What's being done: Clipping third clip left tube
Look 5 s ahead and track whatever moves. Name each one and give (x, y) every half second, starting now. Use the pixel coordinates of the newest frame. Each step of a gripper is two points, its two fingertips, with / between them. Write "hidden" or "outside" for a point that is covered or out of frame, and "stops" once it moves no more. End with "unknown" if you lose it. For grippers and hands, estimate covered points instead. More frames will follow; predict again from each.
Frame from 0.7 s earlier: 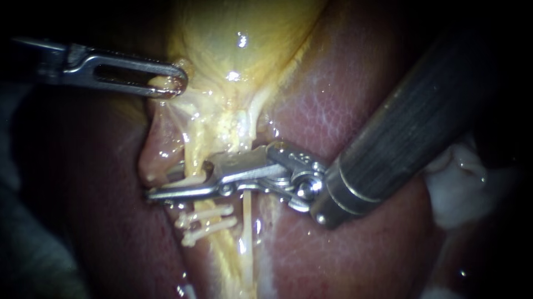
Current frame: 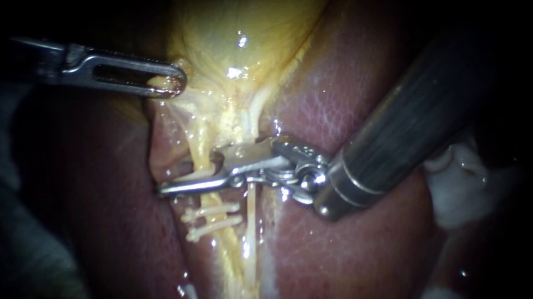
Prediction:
white surgical clip: (188, 178) (196, 184) (204, 189) (212, 195) (214, 191) (216, 187) (235, 179) (257, 175) (263, 173) (248, 181) (231, 186)
right gripper: (158, 190)/(172, 172) (168, 201)/(176, 176) (177, 212)/(179, 181) (187, 223)/(182, 185) (187, 219)/(184, 180) (187, 215)/(186, 174) (207, 205)/(208, 165) (227, 200)/(229, 159) (233, 198)/(235, 157) (221, 208)/(221, 168) (206, 213)/(203, 173)

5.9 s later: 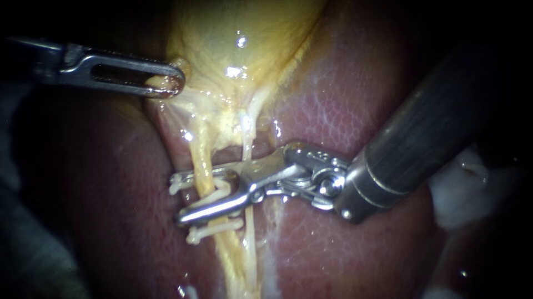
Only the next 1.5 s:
white surgical clip: (202, 192) (199, 186) (196, 179) (193, 174)
right gripper: (178, 219)/(172, 178) (172, 205)/(169, 176) (166, 191)/(166, 174) (161, 180)/(163, 173)

